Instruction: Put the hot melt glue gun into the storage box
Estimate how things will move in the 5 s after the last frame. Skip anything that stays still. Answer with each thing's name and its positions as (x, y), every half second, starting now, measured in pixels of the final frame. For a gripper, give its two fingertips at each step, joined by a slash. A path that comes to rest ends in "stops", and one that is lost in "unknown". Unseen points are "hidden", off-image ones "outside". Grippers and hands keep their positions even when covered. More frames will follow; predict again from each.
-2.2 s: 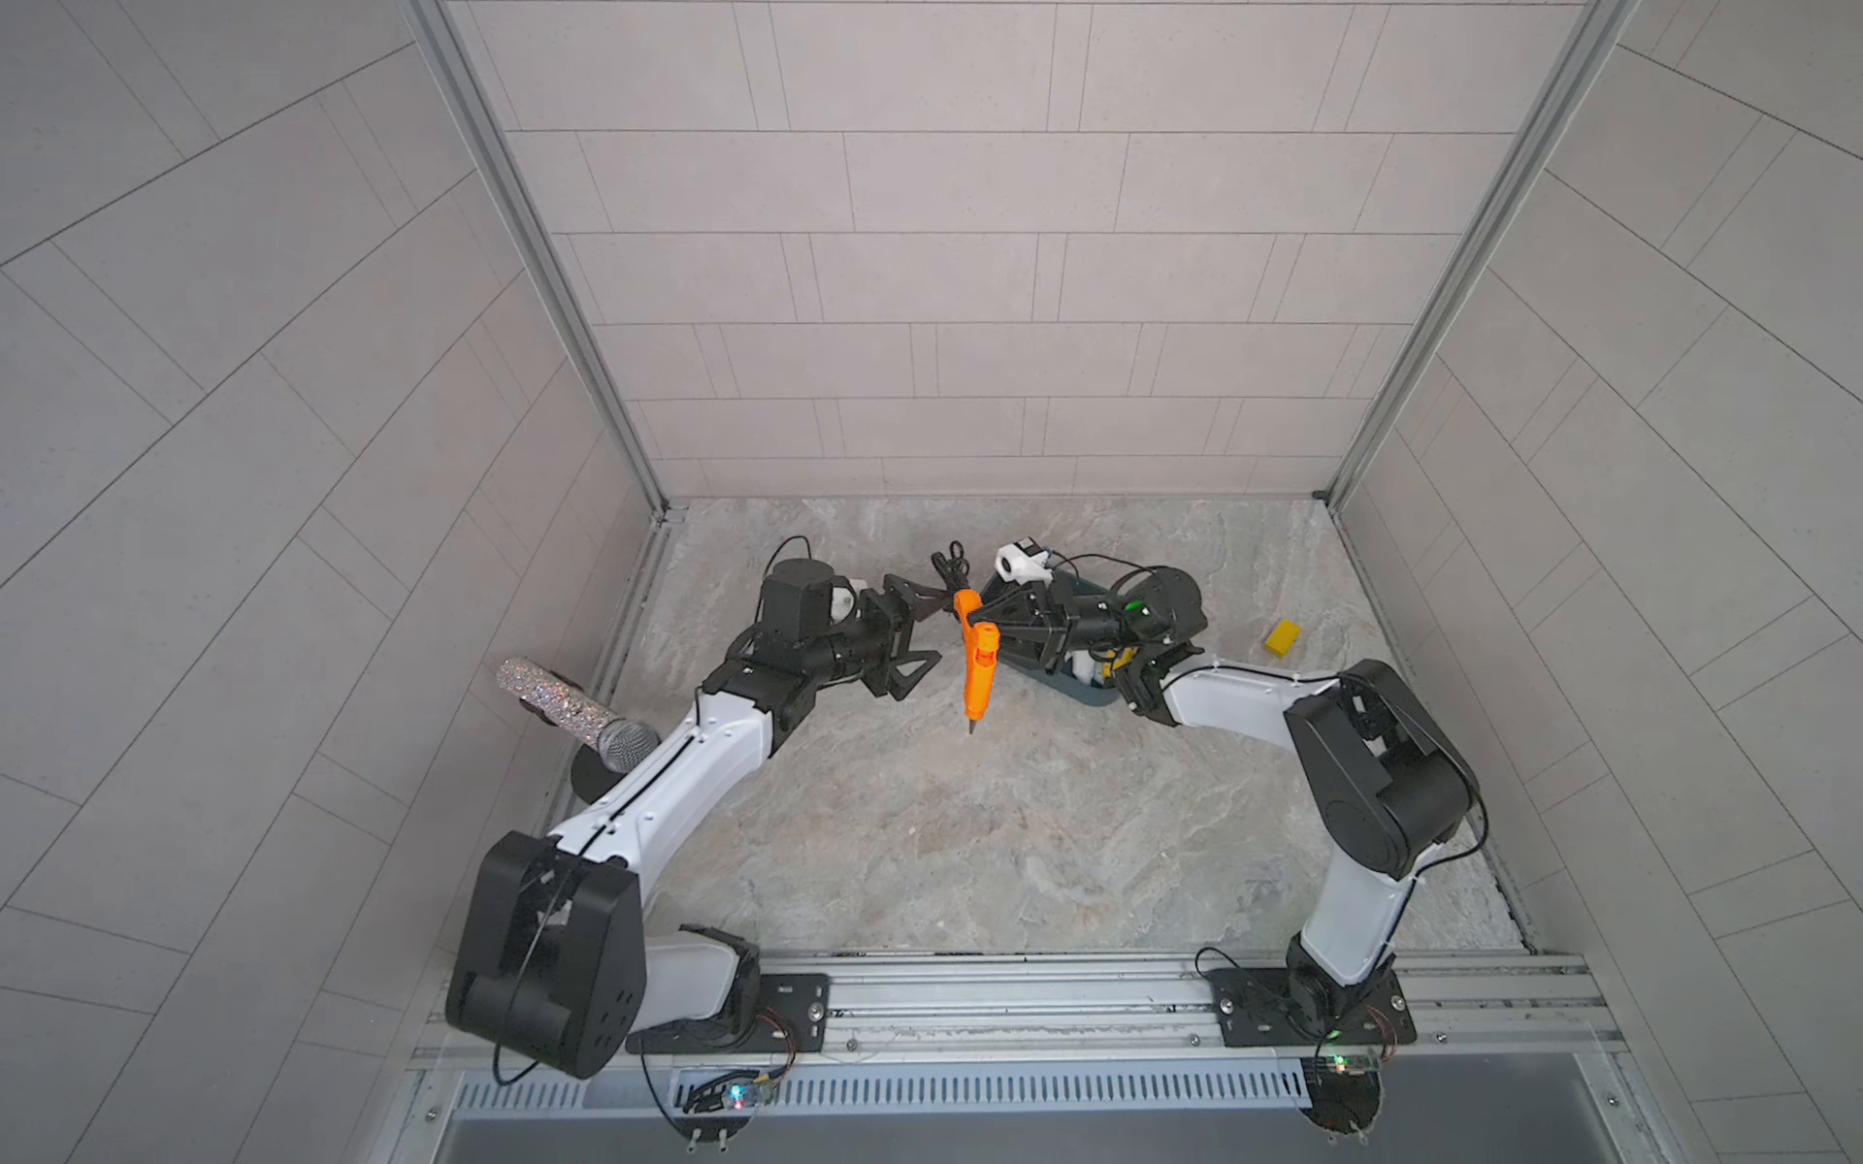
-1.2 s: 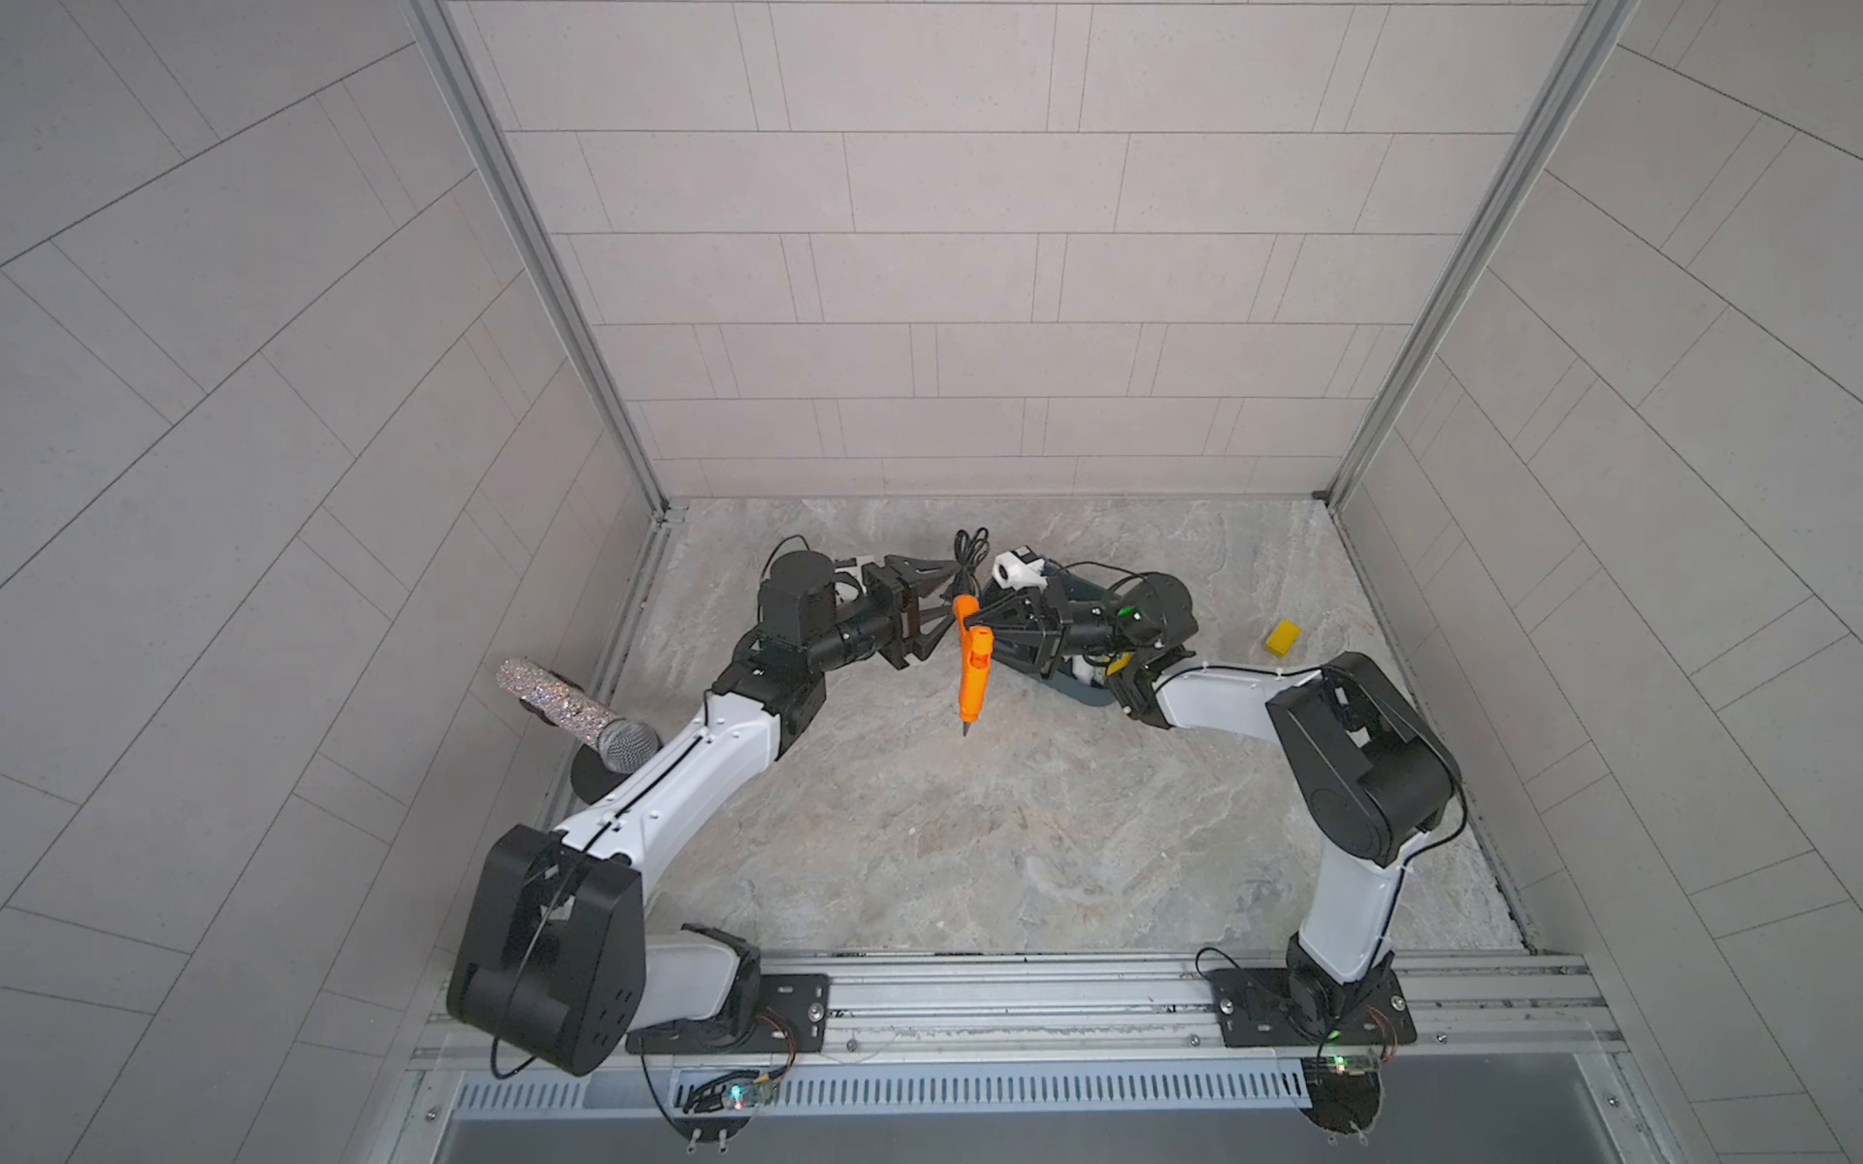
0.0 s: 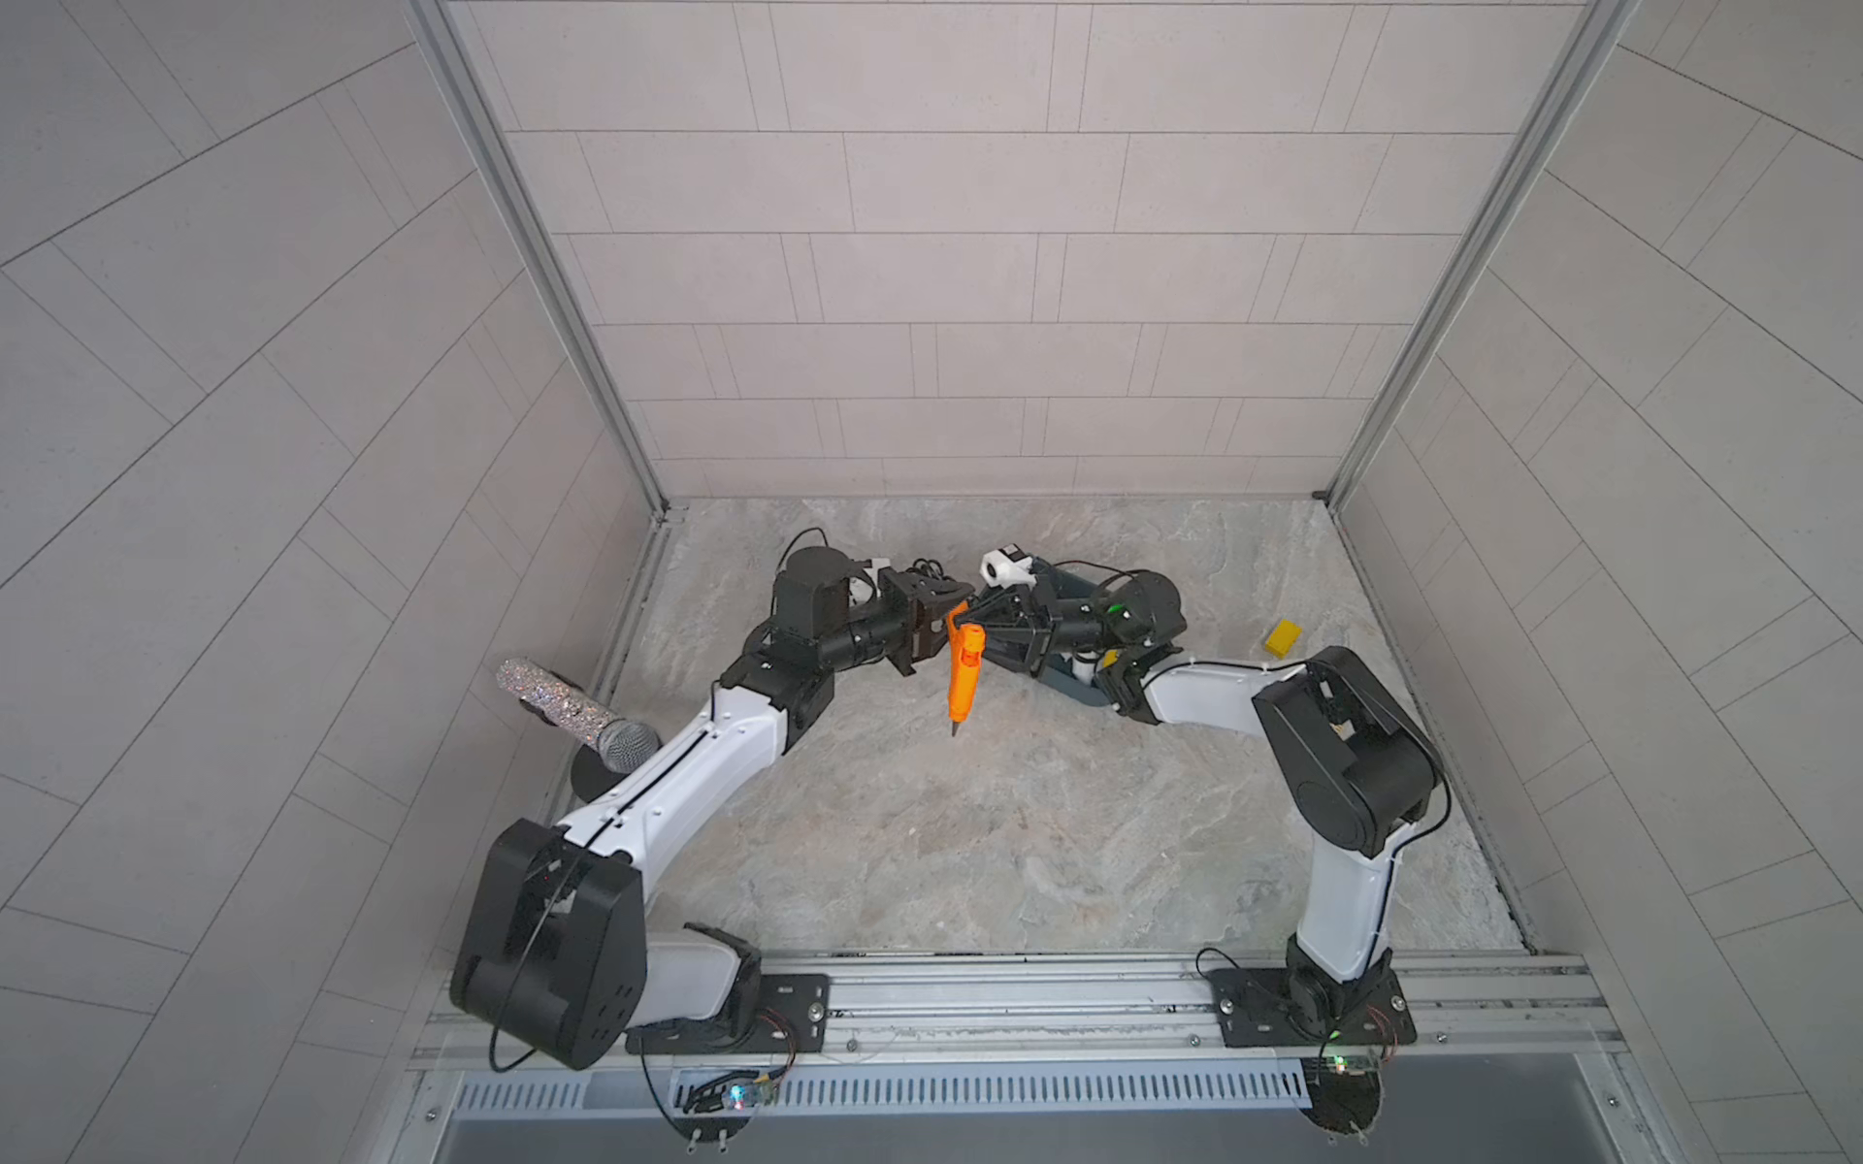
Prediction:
orange hot melt glue gun: (964, 663) (937, 654) (938, 650) (970, 652) (987, 654) (987, 662) (1016, 647) (1059, 624) (1073, 619) (1082, 617) (1088, 618)
left gripper: (969, 591)/(955, 617) (955, 593)/(940, 617) (950, 594)/(936, 620) (972, 605)/(959, 631) (987, 611)/(971, 637) (984, 618)/(967, 646) (986, 606)/(957, 659) (961, 588)/(918, 678) (881, 588)/(839, 691) (834, 591)/(792, 702) (828, 598)/(784, 707)
right gripper: (969, 614)/(978, 646) (1011, 585)/(1014, 611) (1028, 594)/(1035, 621) (1032, 620)/(1029, 652) (1012, 621)/(1003, 650) (999, 621)/(994, 645) (1027, 610)/(1023, 632) (1073, 595)/(1073, 615) (1085, 592)/(1091, 611) stops

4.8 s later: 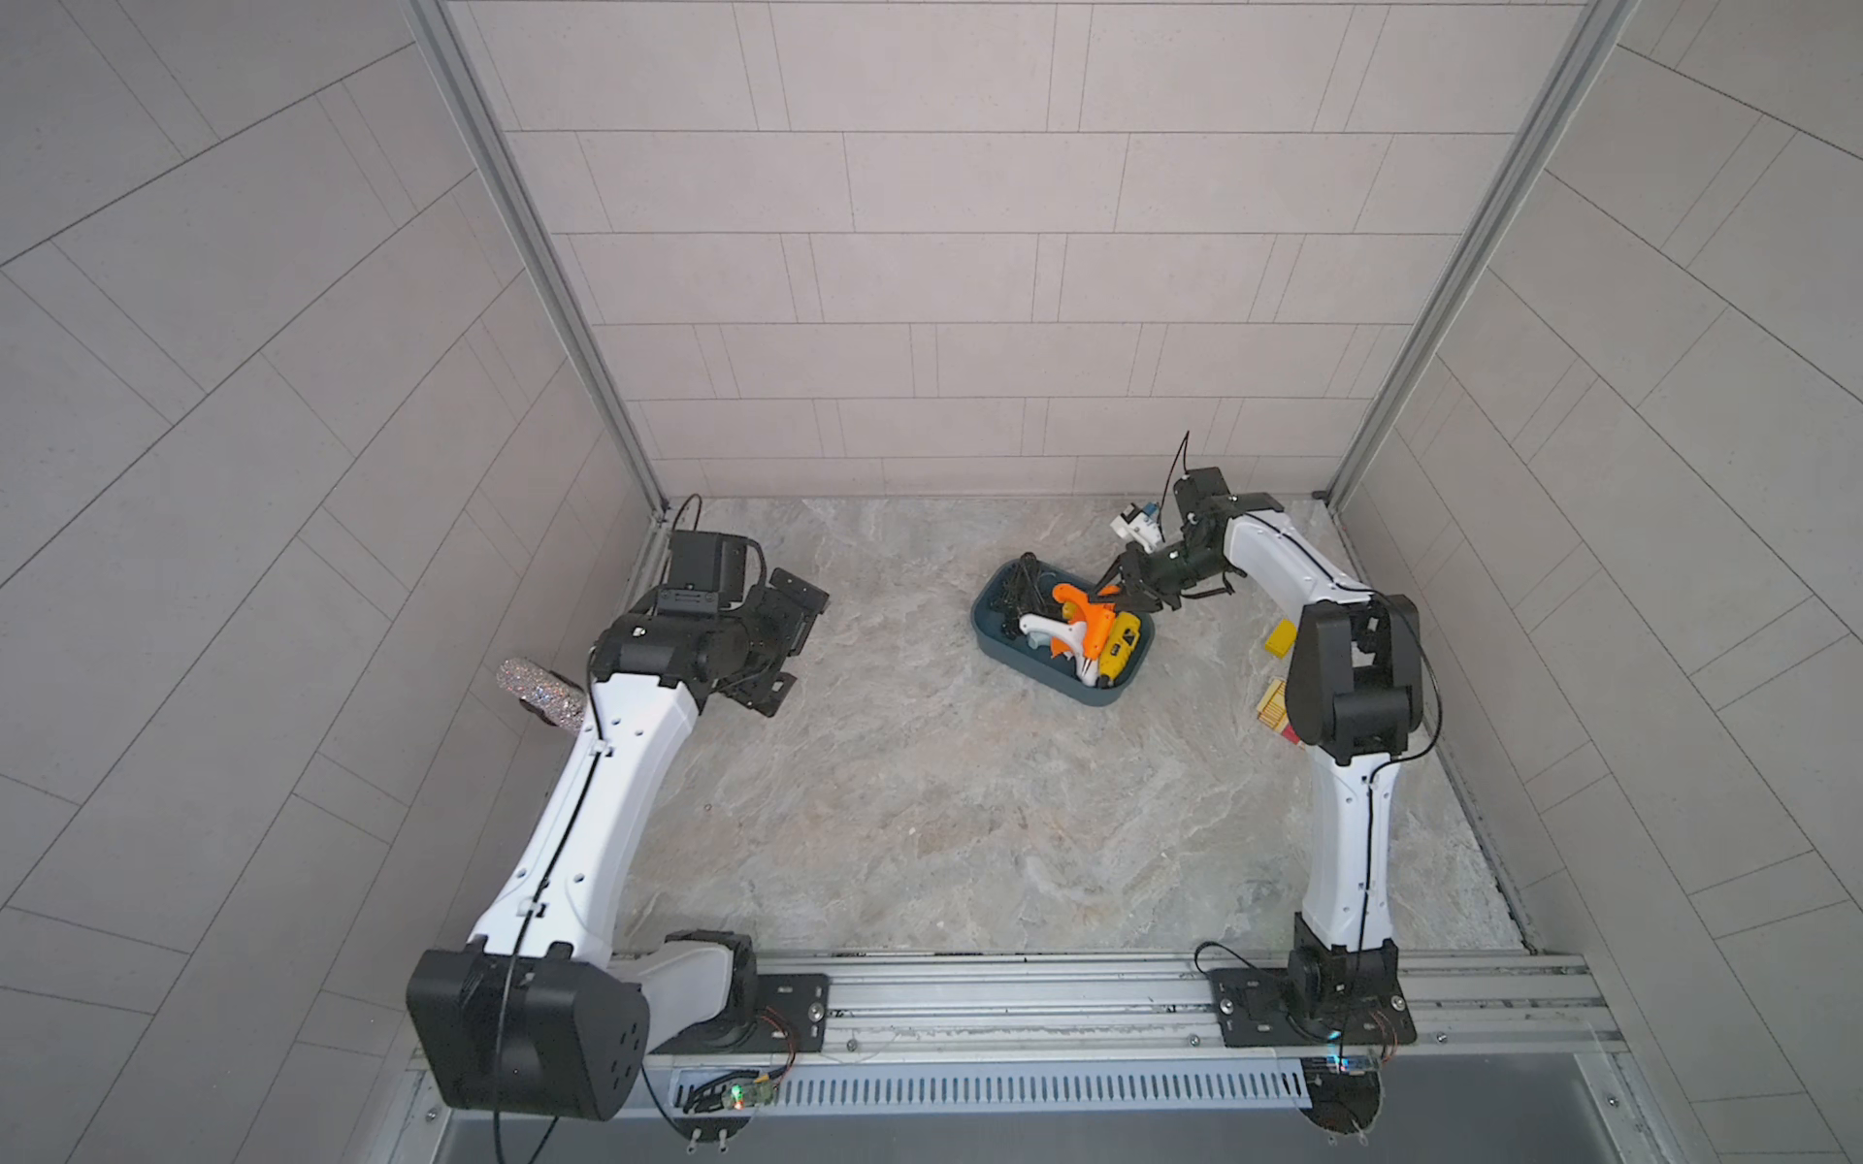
left gripper: (827, 597)/(783, 707) (830, 599)/(786, 707) (813, 601)/(774, 625) (794, 641)/(764, 599) (794, 681)/(777, 630) (776, 679)/(755, 636) (811, 659)/(708, 672) stops
right gripper: (1095, 591)/(1106, 605) (1100, 597)/(1103, 617) (1149, 583)/(1145, 610) (1205, 593)/(1196, 629) (1236, 629)/(1230, 669) (1233, 669)/(1225, 705) (1194, 670)/(1190, 713) (1198, 672)/(1189, 722) (1203, 661)/(1192, 714) (1194, 665)/(1187, 717) (1189, 668)/(1183, 722)

